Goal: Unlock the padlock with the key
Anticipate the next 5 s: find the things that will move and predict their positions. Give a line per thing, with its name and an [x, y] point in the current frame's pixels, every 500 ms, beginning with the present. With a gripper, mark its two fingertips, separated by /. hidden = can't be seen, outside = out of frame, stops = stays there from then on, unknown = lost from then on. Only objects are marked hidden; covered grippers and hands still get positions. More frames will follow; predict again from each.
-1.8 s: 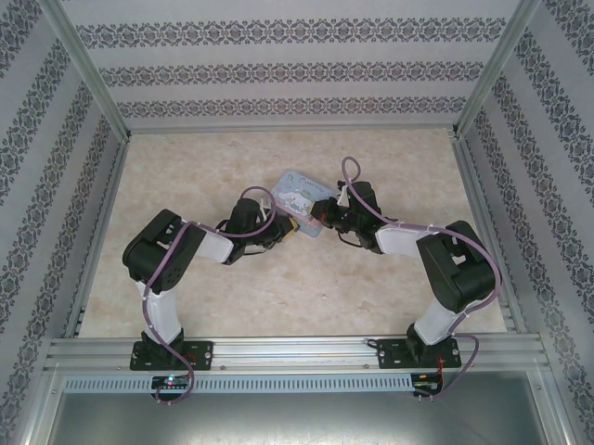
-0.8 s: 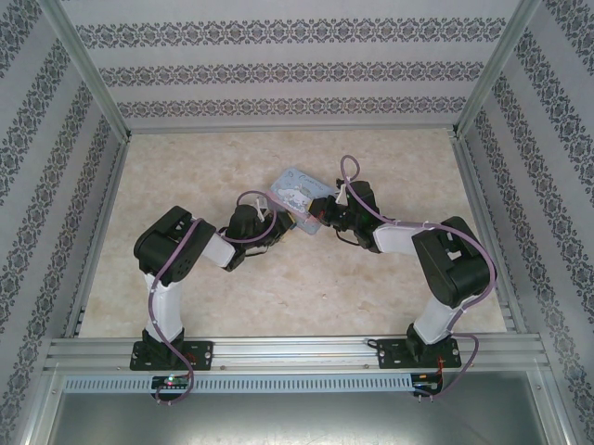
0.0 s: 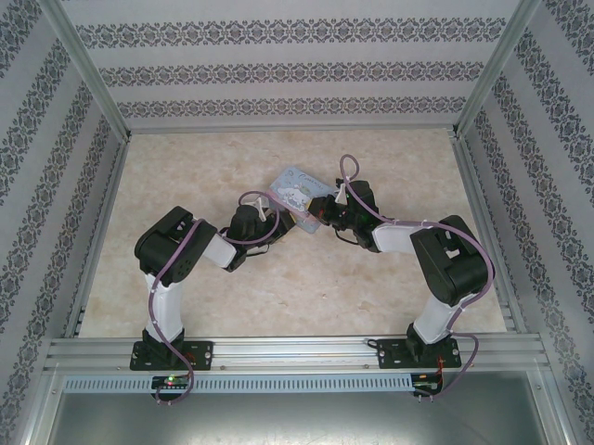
small key with blue tag: [309, 212] [310, 224] [311, 235] [313, 246] [312, 248] [310, 243] [309, 237] [308, 231] [307, 228] [305, 224] [304, 223]
robot's right gripper: [307, 206]/[308, 207] [308, 206]/[308, 206] [312, 218]/[312, 218] [312, 248]/[312, 248] [311, 244]/[311, 244] [309, 239]/[309, 239] [308, 233]/[308, 233] [309, 230]/[309, 230] [307, 228]/[307, 228] stops

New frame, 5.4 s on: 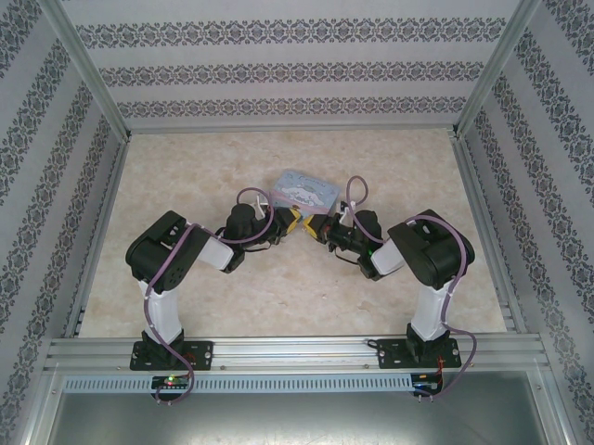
light blue cartoon tin box: [303, 198] [305, 198] [305, 197] [303, 195] [301, 194] [300, 194] [300, 194] [295, 194] stops

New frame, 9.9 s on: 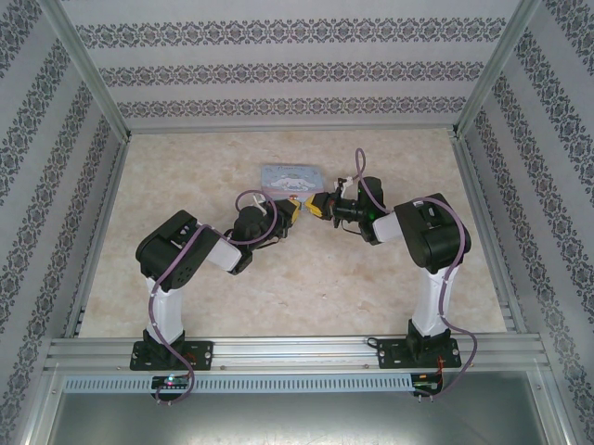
light blue cartoon tin box: [292, 186] [296, 188] [300, 194] [303, 200] [304, 202] [299, 202] [304, 204] [312, 207] [316, 210] [319, 215] [321, 218]
small brass padlock: [293, 198] [297, 199] [299, 206] [301, 213] [301, 218] [297, 221] [301, 220] [307, 221] [309, 226] [310, 234] [311, 238]
small key with blue tag: [303, 206] [305, 208] [307, 215] [308, 222] [307, 227] [303, 229] [306, 229] [312, 232] [314, 236] [314, 242] [315, 246]
robot's left gripper: [300, 207]/[300, 206] [303, 209]/[303, 208] [304, 213]/[304, 212] [306, 225]/[306, 223] [305, 228]/[306, 227] [300, 229]/[301, 227] [305, 230]/[305, 229] [311, 231]/[311, 230] [313, 238]/[314, 237] [313, 242]/[314, 241] [312, 246]/[313, 245]
robot's right gripper: [305, 203]/[305, 203] [308, 206]/[308, 206] [309, 210]/[309, 210] [309, 222]/[309, 223] [308, 226]/[308, 226] [303, 226]/[304, 227] [309, 227]/[312, 239] [315, 228]/[319, 242] [310, 222]/[314, 238] [313, 232]/[318, 247] [317, 244]/[322, 254]

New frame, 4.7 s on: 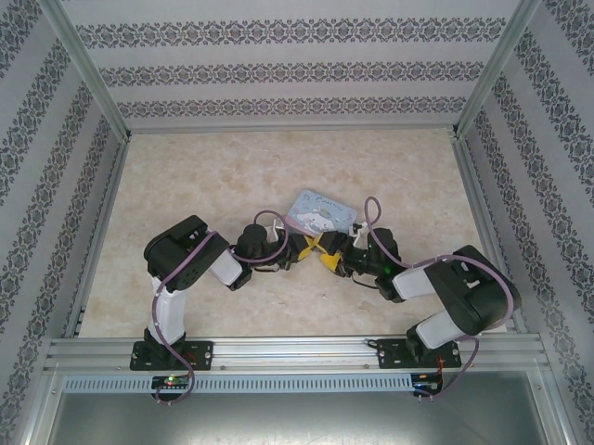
robot's right gripper: [315, 241]/[320, 256] [319, 249]/[324, 256] [317, 242]/[323, 249] [318, 243]/[323, 249] [318, 247]/[327, 249] [325, 260]/[336, 255] [319, 255]/[327, 249] [320, 251]/[323, 248] [323, 248]/[323, 248] [323, 241]/[331, 237] [319, 254]/[326, 249]

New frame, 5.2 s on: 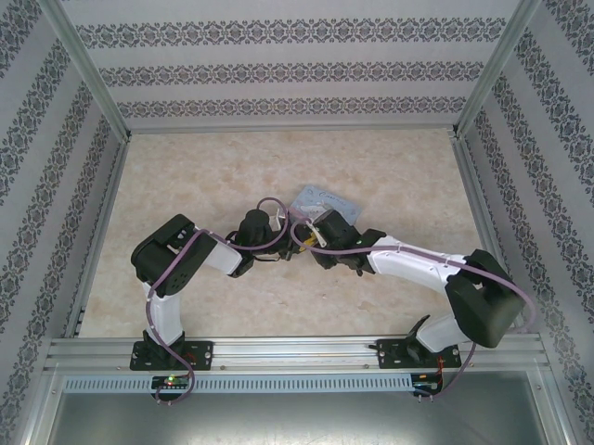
robot's right gripper: [319, 251]/[326, 246] [320, 247]/[322, 245] [317, 244]/[317, 244] [315, 235]/[322, 234] [315, 245]/[323, 241] [314, 243]/[320, 239] [315, 243]/[319, 240] [315, 243]/[315, 242] [312, 245]/[316, 244] [311, 253]/[327, 251] [312, 252]/[328, 254]

